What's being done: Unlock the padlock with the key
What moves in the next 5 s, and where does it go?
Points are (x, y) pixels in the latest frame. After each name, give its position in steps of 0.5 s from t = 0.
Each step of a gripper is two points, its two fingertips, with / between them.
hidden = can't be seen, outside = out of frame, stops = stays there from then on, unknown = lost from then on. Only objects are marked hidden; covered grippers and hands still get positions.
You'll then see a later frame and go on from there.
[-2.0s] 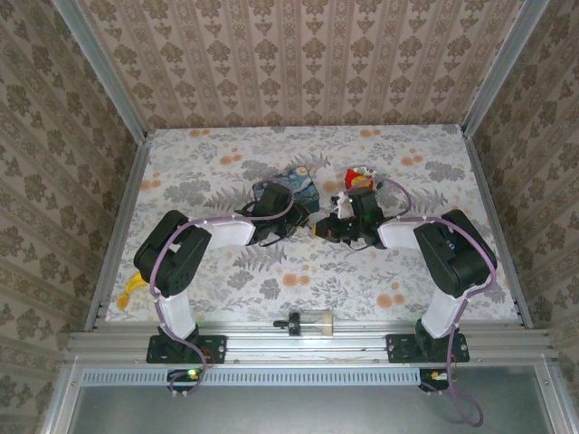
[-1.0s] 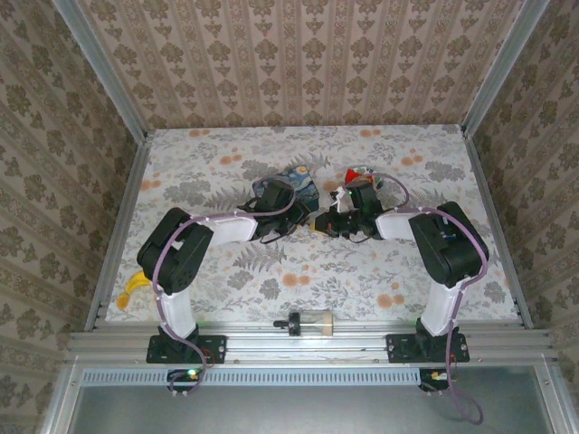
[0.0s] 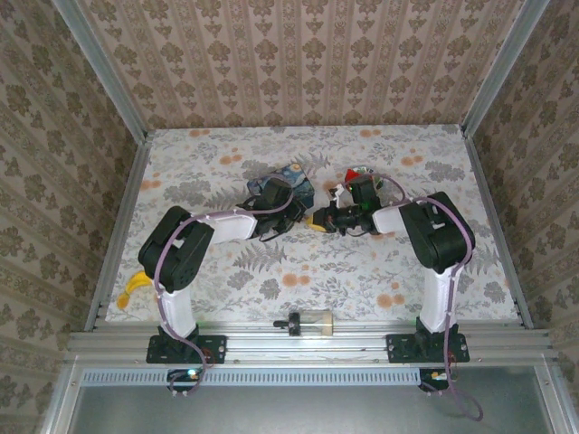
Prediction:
blue patterned box: (281, 189) (282, 189) (285, 187) (289, 186) (293, 188) (299, 191) (302, 189) (302, 190) (301, 191) (298, 190) (296, 188)
brass padlock: (315, 222) (315, 222) (314, 220) (311, 217) (309, 218) (310, 222) (311, 220) (311, 221) (310, 222) (306, 224) (303, 225)
robot's left gripper: (299, 218)/(304, 213) (300, 218)/(304, 212) (303, 217)/(307, 211) (305, 216)/(309, 210) (309, 219)/(314, 214) (313, 221)/(318, 216) (315, 219)/(320, 214) (315, 220)/(320, 215) (314, 221)/(318, 217) (308, 227)/(319, 215) (301, 226)/(310, 216)
robot's right gripper: (308, 222)/(308, 222) (308, 222)/(308, 222) (308, 220)/(309, 220) (310, 219)/(310, 219) (313, 222)/(318, 224) (315, 228)/(324, 231) (323, 226)/(333, 229) (317, 231)/(325, 233) (317, 225)/(322, 226) (317, 226)/(317, 227) (317, 220)/(318, 220)

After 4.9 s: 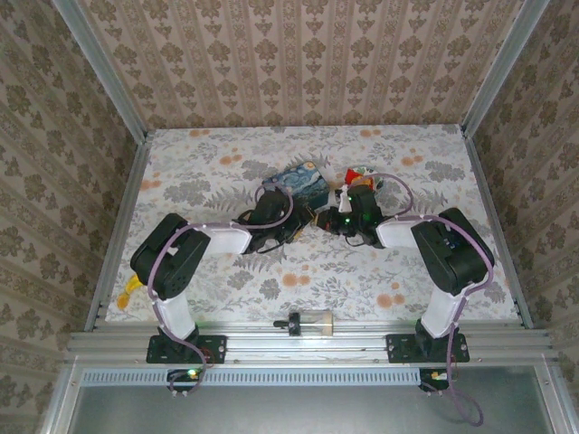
brass padlock: (302, 226) (305, 215) (306, 212) (307, 210) (307, 209) (306, 210) (303, 213) (301, 214) hidden hidden hidden
robot's left gripper: (302, 228)/(311, 218) (304, 212)/(312, 204) (305, 215)/(313, 207) (308, 211)/(313, 206) (310, 207)/(311, 205) (306, 209)/(306, 208) (300, 217)/(301, 217) stops
robot's right gripper: (317, 221)/(317, 221) (317, 217)/(318, 217) (315, 216)/(315, 216) (314, 216)/(315, 216) (314, 214)/(318, 217) (320, 215)/(327, 217) (315, 233)/(324, 232) (306, 234)/(314, 230) (303, 234)/(312, 229) (304, 233)/(310, 230) (306, 230)/(308, 230)

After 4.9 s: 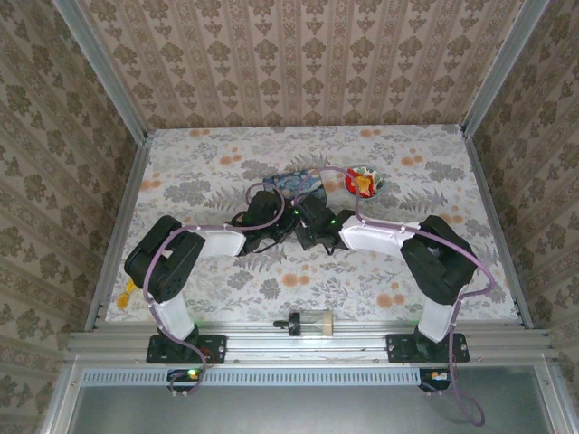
robot's left gripper: (301, 219)/(301, 219) (301, 216)/(301, 215) (301, 215)/(301, 215) (299, 221)/(301, 219) (291, 223)/(299, 212) (258, 215)/(278, 197) (239, 210)/(261, 193) (234, 204)/(257, 187) (229, 203)/(252, 186) (223, 184)/(252, 173) (240, 181)/(271, 180)
robot's right gripper: (307, 231)/(308, 230) (308, 227)/(309, 227) (307, 227)/(308, 227) (308, 222)/(308, 222) (308, 219)/(309, 219) (310, 221)/(313, 221) (310, 229)/(316, 230) (299, 223)/(314, 222) (291, 225)/(310, 221) (292, 226)/(307, 222) (300, 224)/(308, 222)

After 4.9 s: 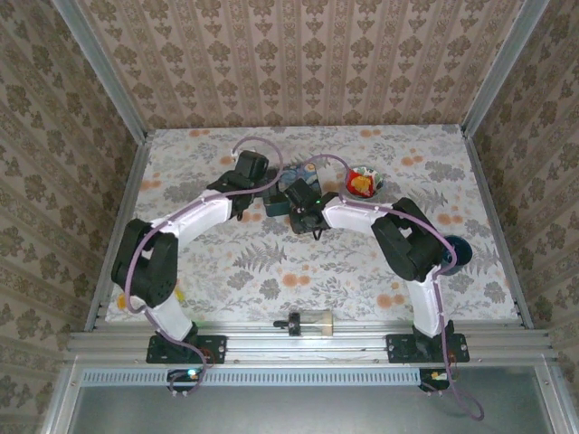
blue patterned box: (290, 189) (291, 193) (291, 196) (290, 201) (291, 201) (291, 201) (289, 201) (287, 201) stops
robot's left gripper: (237, 181)/(268, 178) (247, 185)/(278, 187) (248, 203)/(279, 205) (250, 215)/(282, 215) (255, 211)/(286, 212) (255, 212)/(287, 212) (255, 212)/(286, 212) (255, 213)/(286, 212) (258, 214)/(286, 212) (258, 214)/(286, 213) (254, 215)/(276, 212)
robot's right gripper: (300, 224)/(308, 222) (300, 225)/(308, 223) (306, 231)/(313, 230) (308, 234)/(315, 234) (307, 234)/(314, 235) (305, 232)/(312, 234) (305, 228)/(312, 230) (304, 225)/(311, 227) (304, 222)/(311, 225) (305, 214)/(311, 217) (309, 214)/(315, 217)

